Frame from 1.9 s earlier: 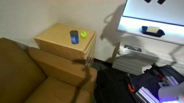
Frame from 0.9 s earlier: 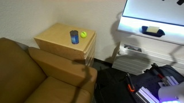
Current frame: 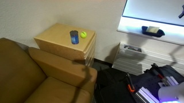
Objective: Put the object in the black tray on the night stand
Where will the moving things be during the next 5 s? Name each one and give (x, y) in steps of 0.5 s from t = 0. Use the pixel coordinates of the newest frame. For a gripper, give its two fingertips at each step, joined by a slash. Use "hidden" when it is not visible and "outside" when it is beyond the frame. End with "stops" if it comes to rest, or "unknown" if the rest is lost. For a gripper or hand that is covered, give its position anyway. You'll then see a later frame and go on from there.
yellow sponge: (153, 30) (153, 30) (153, 30) (153, 30) (153, 30) (153, 30) (153, 30) (153, 30) (153, 30) (154, 29) (157, 28)
black plastic tray: (153, 31) (153, 31) (153, 31) (153, 31) (153, 31) (153, 31) (153, 31) (153, 31) (153, 31) (154, 32) (157, 33)
gripper: outside/(181, 17) outside/(176, 22) outside/(175, 18) (173, 36)/(162, 31) (168, 28)/(163, 23) (166, 30)/(161, 25) (163, 30)/(161, 24) (158, 29)/(157, 23) (154, 30)/(152, 24) (154, 32)/(153, 29) (159, 30)/(158, 28)

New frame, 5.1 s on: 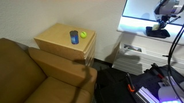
yellow sponge: (157, 27) (157, 30) (155, 28) (152, 26) (149, 24) (141, 24) (143, 23) (141, 21) (139, 23) (130, 25) (116, 30)
black plastic tray: (158, 33) (157, 33) (156, 32) (156, 32) (154, 31) (148, 28) stops
gripper: (159, 30)/(158, 28) (161, 31)/(159, 27) (160, 30)/(160, 29) (157, 29)/(157, 28) (151, 24)/(151, 23) (142, 24)/(142, 24) (147, 21)/(147, 21) (143, 20)/(143, 19) (141, 23)/(140, 23) (134, 24)/(134, 24) (117, 29)/(116, 29)

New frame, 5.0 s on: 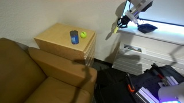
yellow sponge: (116, 30) (115, 21) (116, 10) (99, 16) (87, 18) (96, 27) (97, 25) (93, 21) (92, 22) (88, 25) (86, 28)
gripper: (117, 29)/(116, 29) (116, 19)/(115, 18) (117, 8)/(116, 8) (99, 14)/(99, 13) (86, 16)/(85, 16) (92, 24)/(92, 24) (100, 26)/(99, 26) (91, 17)/(90, 17) (92, 19)/(92, 19) (84, 23)/(83, 23) (84, 24)/(84, 25)

